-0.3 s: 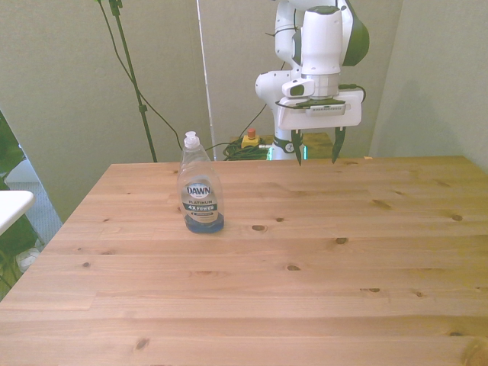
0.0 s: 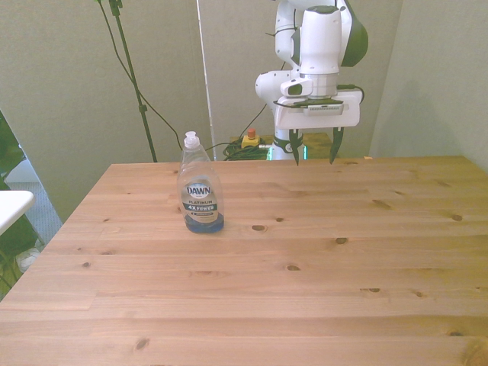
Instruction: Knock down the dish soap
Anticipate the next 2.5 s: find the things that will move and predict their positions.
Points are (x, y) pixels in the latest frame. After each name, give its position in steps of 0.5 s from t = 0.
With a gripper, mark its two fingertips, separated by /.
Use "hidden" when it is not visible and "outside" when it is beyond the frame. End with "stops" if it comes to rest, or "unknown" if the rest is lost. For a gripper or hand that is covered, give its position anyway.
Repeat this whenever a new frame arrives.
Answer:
clear dish soap bottle: (200, 191) (200, 191) (200, 191) (197, 198) (188, 235) (180, 273)
robot gripper: (297, 165)/(331, 164) (255, 162)/(278, 163) (213, 159)/(225, 163) (199, 176)/(204, 178) (189, 200)/(192, 200) (183, 215)/(186, 216)

